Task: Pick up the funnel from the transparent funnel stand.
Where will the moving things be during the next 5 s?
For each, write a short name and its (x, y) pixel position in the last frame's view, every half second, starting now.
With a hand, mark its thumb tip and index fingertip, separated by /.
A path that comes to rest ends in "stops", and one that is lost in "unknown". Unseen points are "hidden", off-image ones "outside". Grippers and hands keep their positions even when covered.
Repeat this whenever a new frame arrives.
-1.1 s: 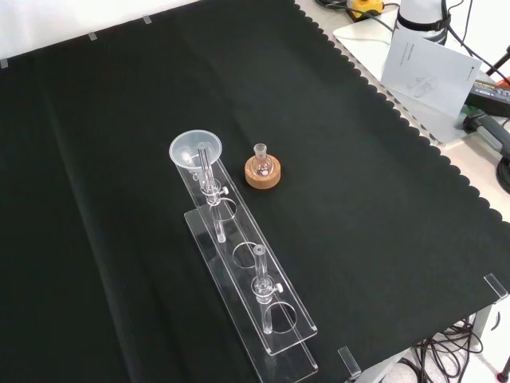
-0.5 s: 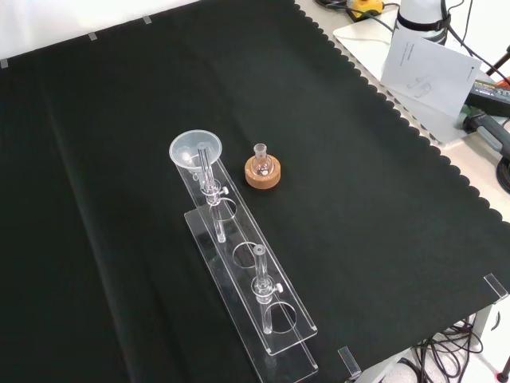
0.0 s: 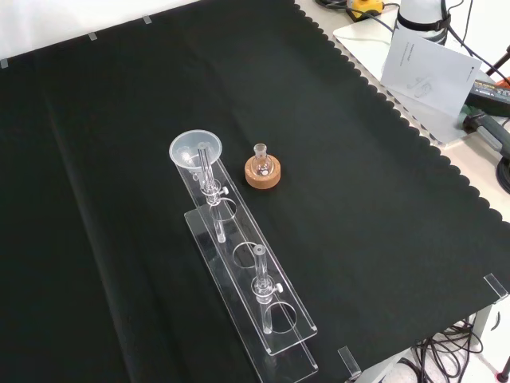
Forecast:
white five-fingered robot hand: outside outside (216, 19)/(156, 6) (225, 48)/(158, 35) (233, 84)/(158, 73) (237, 111)/(158, 104) (241, 137)/(157, 136) (240, 147)/(155, 150) (237, 156)/(156, 162) (237, 161)/(160, 167) (236, 160)/(165, 164)

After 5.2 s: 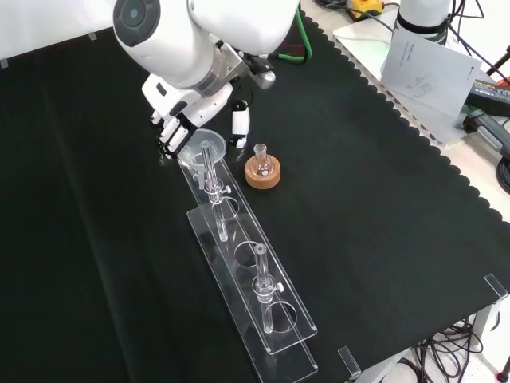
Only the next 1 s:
translucent plastic funnel: (200, 152) (202, 129) (203, 112)
white five-fingered robot hand: (236, 160)/(167, 163) (237, 140)/(166, 137) (238, 124)/(166, 117)

